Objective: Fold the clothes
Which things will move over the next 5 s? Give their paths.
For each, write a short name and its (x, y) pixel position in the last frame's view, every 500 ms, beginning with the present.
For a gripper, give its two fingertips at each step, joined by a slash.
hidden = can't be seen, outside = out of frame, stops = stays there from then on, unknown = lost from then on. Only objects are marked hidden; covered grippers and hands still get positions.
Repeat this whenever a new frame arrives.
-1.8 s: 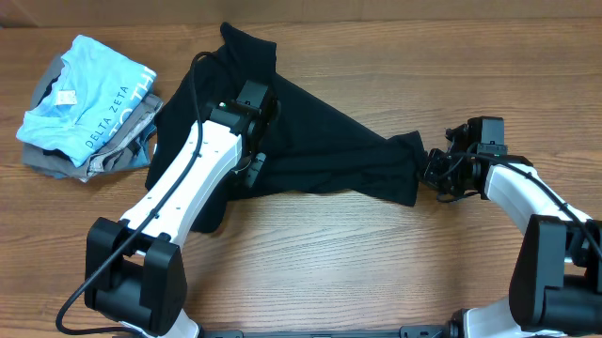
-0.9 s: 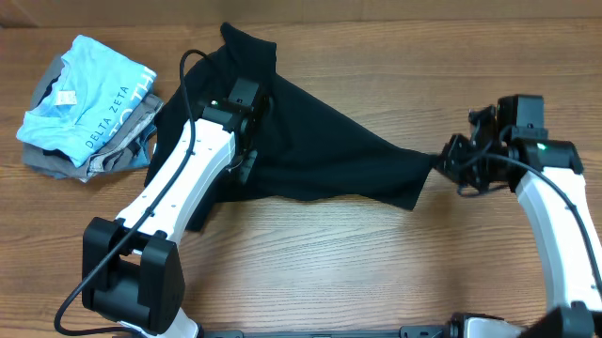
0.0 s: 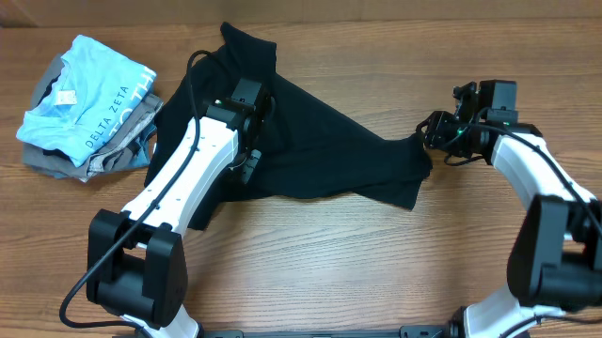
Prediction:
black t-shirt: (263, 141) (263, 141) (267, 141) (269, 141) (269, 140) (270, 141) (268, 141) (276, 130) (287, 115) (269, 205) (339, 161)
robot's left gripper: (222, 168)/(223, 168) (222, 168)/(223, 169) (216, 172)/(236, 181) (243, 188)/(262, 197) (231, 194)/(241, 199) (213, 175)/(234, 183) (212, 179)/(213, 179) (169, 152)/(170, 152) (90, 85)/(90, 85) (4, 83)/(4, 83) (205, 5)/(206, 6)
robot's right gripper: (418, 131)/(433, 137) (412, 151)/(412, 151) (441, 146)/(441, 146) (447, 148)/(447, 148) (447, 149)/(447, 149) (447, 150)/(447, 150) (449, 154)/(449, 154) (455, 155)/(455, 156) (539, 113)/(539, 113) outside (527, 48)/(527, 48)

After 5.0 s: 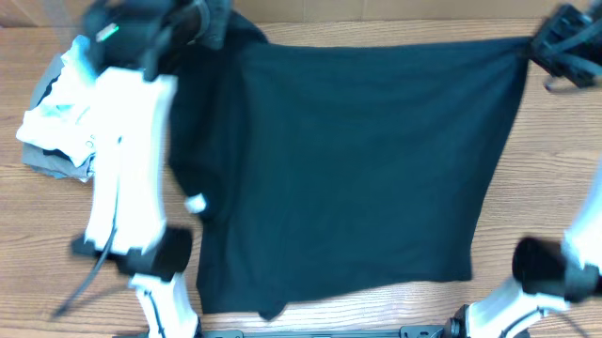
robot's left gripper: (205, 5)/(206, 6) (216, 26)/(259, 39) (147, 27)/(201, 40) (210, 91)/(213, 92) (247, 126)/(249, 126) (225, 104)/(227, 104) (194, 72)/(212, 72) (195, 53)/(216, 52) (197, 71)/(221, 72) (260, 163)/(262, 163) (248, 150)/(248, 150)
robot's right gripper: (527, 48)/(527, 48) (484, 36)/(516, 58) (560, 56)/(592, 88) (560, 92)/(567, 98) (492, 152)/(495, 155) (477, 179)/(481, 183) (443, 209)/(449, 215) (490, 211)/(491, 212) (491, 164)/(505, 182) (457, 151)/(475, 167) (458, 151)/(475, 167)

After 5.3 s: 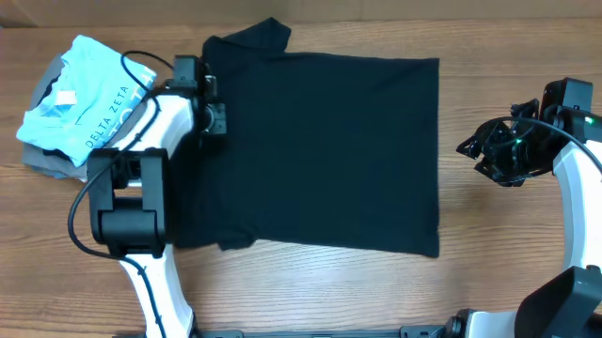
robot's left gripper: (213, 128)/(214, 128) (196, 95)/(206, 94) (198, 82)/(211, 83) (206, 111)/(217, 112) (240, 214)/(253, 218) (243, 246)/(264, 255) (240, 245)/(250, 249) (241, 243)/(241, 243) (238, 218)/(239, 218) (233, 216)/(234, 217) (233, 216)/(234, 216)
robot's right gripper: (458, 151)/(475, 167) (440, 172)/(444, 175) (420, 178)/(422, 179) (447, 156)/(448, 158) (468, 132)/(474, 139) (466, 143)/(473, 150) (465, 144)/(473, 151) (465, 144)/(473, 151) (465, 150)/(473, 159) (445, 216)/(458, 229) (421, 239)/(434, 255)

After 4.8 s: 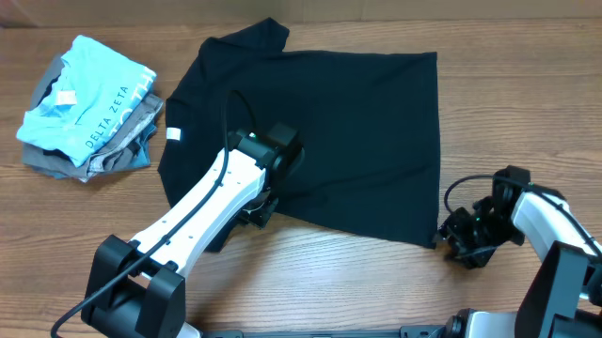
robot's left gripper: (233, 216)/(234, 217) (233, 217)/(233, 217) (236, 236)/(237, 236) (240, 196)/(240, 196) (247, 179)/(266, 192) (265, 201)/(278, 213) (263, 202)/(270, 210) (256, 213)/(256, 213) (240, 234)/(240, 234) (210, 227)/(210, 227) (195, 187)/(195, 187)
robot's right gripper: (429, 242)/(445, 259) (427, 244)/(427, 244) (464, 222)/(464, 222) (470, 210)/(470, 210) (473, 211)/(473, 211) (473, 211)/(474, 211) (473, 211)/(474, 212) (474, 213)/(474, 213) (478, 214)/(478, 214) (478, 215)/(478, 215) (472, 201)/(472, 201)

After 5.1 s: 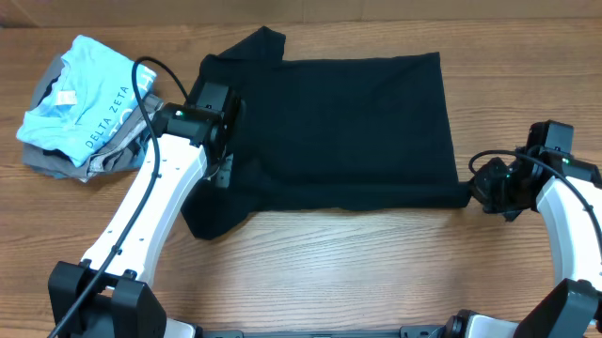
robot's left gripper: (195, 178)/(195, 178) (203, 133)/(203, 133) (209, 136)/(209, 136) (159, 146)/(195, 157) (177, 188)/(213, 182) (208, 190)/(209, 190) (174, 157)/(177, 157) (167, 169)/(188, 163) (182, 191)/(190, 189) (171, 174)/(172, 174) (182, 212)/(204, 205)
robot's right gripper: (472, 193)/(472, 193) (477, 168)/(477, 168) (463, 157)/(464, 158) (461, 153)/(483, 177) (457, 180)/(479, 205) (458, 178)/(480, 204) (456, 176)/(475, 196) (428, 195)/(444, 206) (434, 206)/(434, 206) (449, 209)/(449, 209) (450, 212)/(450, 212)

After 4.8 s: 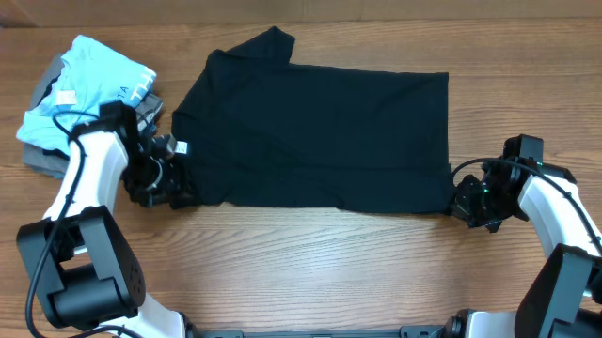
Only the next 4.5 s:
black t-shirt: (307, 134) (307, 134) (312, 139) (312, 139) (312, 140) (309, 144) (307, 148) stops
robot's left gripper: (172, 198)/(194, 191) (194, 207)/(194, 207) (168, 171)/(172, 170) (196, 204)/(213, 201) (190, 198)/(208, 197) (189, 197)/(190, 197) (158, 180)/(176, 178) (160, 160)/(184, 156) (189, 149)/(213, 147) (188, 149)/(213, 147)
robot's right gripper: (450, 212)/(450, 212) (450, 210)/(450, 210) (457, 220)/(457, 220) (458, 219)/(458, 219) (458, 219)/(458, 219) (458, 221)/(459, 221) (451, 226)/(464, 236) (460, 185)/(474, 197) (428, 183)/(447, 195) (436, 198)/(436, 199)

